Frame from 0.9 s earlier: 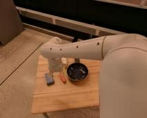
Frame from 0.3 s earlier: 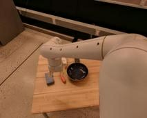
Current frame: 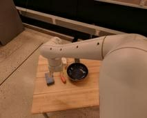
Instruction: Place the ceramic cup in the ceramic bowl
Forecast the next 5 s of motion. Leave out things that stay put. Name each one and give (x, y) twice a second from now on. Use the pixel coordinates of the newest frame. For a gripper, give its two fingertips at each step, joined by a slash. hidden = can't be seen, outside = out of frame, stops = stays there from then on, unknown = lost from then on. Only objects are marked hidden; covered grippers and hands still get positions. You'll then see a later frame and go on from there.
robot's right gripper: (51, 78)/(66, 76) (51, 78)/(66, 76) (51, 78)/(66, 76) (51, 78)/(66, 76) (51, 78)/(66, 76) (55, 71)/(69, 69) (57, 64)/(71, 63) (58, 64)/(71, 62) (56, 58)/(68, 57) (52, 53)/(64, 51) (51, 53)/(62, 51)

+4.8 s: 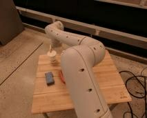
white ceramic cup: (52, 56) (52, 56) (52, 56) (52, 54) (51, 51) (52, 51) (61, 60) (74, 65) (79, 67) (79, 68) (78, 68)
robot's right gripper: (52, 53)/(63, 51) (51, 53)/(62, 51) (52, 57)/(61, 55) (55, 58)/(57, 57) (57, 51)/(58, 51) (58, 53)/(59, 53) (65, 62)/(66, 62) (80, 68)/(80, 68) (84, 70)/(85, 70) (82, 70)/(83, 70) (79, 70)/(82, 71)

